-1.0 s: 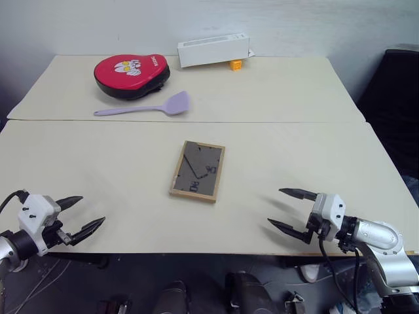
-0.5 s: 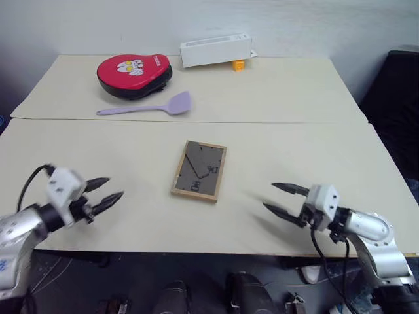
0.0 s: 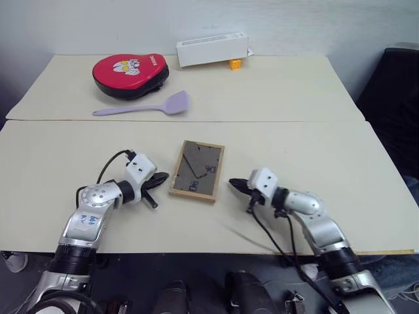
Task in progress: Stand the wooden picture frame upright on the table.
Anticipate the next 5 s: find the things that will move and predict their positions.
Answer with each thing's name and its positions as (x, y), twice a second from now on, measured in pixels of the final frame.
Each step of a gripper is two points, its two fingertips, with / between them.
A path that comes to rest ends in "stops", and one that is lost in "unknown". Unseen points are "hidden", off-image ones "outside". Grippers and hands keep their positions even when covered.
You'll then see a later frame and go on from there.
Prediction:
wooden picture frame: (198, 171) (202, 176) (202, 176) (202, 174) (201, 171) (198, 169) (199, 165) (199, 169) (196, 180) (203, 185) (208, 178)
left gripper: (168, 174)/(168, 176) (177, 190)/(177, 192) (184, 185)/(178, 191) (195, 182)/(187, 189) (200, 183)/(194, 188) (194, 186)/(189, 190) (194, 188)/(190, 191) (192, 189)/(188, 192) (185, 195)/(181, 198) (194, 195)/(189, 198) (196, 178)/(191, 188)
right gripper: (229, 180)/(229, 182) (226, 184)/(226, 187) (226, 187)/(226, 190) (224, 188)/(224, 190) (230, 189)/(230, 191) (228, 173)/(225, 186) (206, 151)/(199, 182) (211, 156)/(203, 191) (240, 150)/(235, 186) (224, 164)/(220, 190) (221, 164)/(219, 178)

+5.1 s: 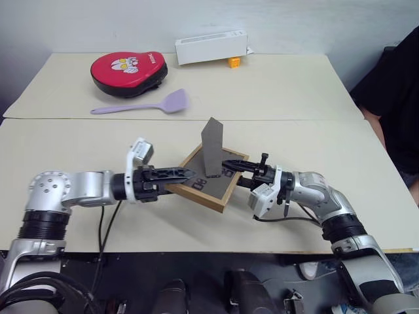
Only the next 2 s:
wooden picture frame: (208, 176) (234, 143) (255, 123) (253, 133) (255, 133)
left gripper: (196, 173)/(191, 186) (154, 161)/(158, 180) (145, 158)/(156, 186) (138, 160)/(150, 187) (132, 166)/(144, 192)
right gripper: (221, 163)/(221, 175) (240, 143)/(237, 150) (251, 137)/(247, 139) (255, 154)/(248, 161) (266, 161)/(255, 176)

